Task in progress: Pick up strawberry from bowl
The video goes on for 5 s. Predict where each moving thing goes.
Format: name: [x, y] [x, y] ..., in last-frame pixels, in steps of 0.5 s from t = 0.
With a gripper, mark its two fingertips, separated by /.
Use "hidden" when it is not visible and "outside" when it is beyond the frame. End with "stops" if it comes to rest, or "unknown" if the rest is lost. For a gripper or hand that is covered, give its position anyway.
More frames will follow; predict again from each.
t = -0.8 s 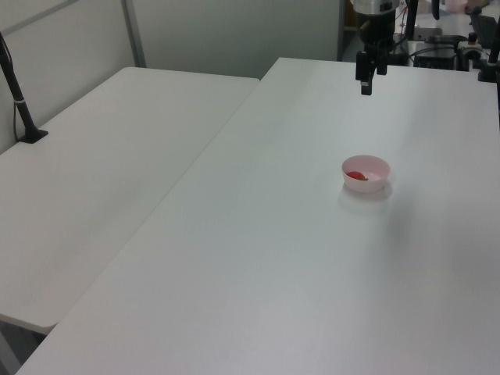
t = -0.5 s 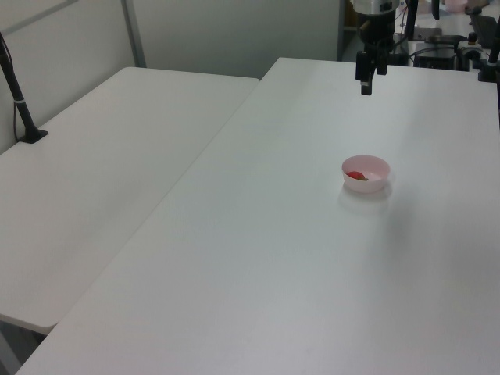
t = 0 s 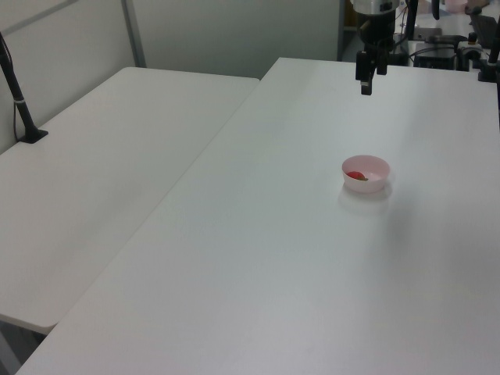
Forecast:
gripper: [381, 75]/[366, 94] [382, 74]/[367, 92] [382, 96]/[367, 115] [378, 136]/[364, 153] [371, 155]/[357, 167] [367, 167]/[351, 178] [368, 174]/[355, 184] [371, 166]/[360, 174] [371, 150]/[359, 160] [369, 163]/[356, 174] [367, 172]/[355, 182]

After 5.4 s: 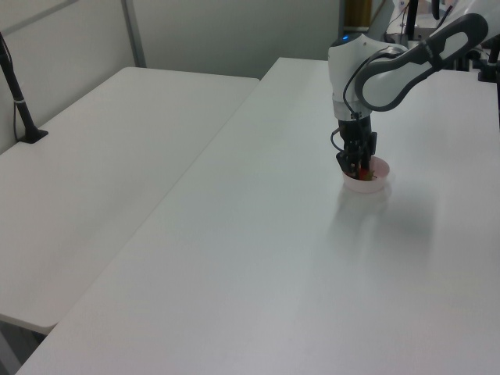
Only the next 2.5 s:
red strawberry: [360, 174] [362, 149] [357, 126] [354, 131] stops
gripper: [365, 175]/[356, 182] [367, 149]/[359, 157] [362, 122]/[357, 130] [359, 130]/[354, 138] [355, 108]/[345, 125] [367, 71]/[357, 86]

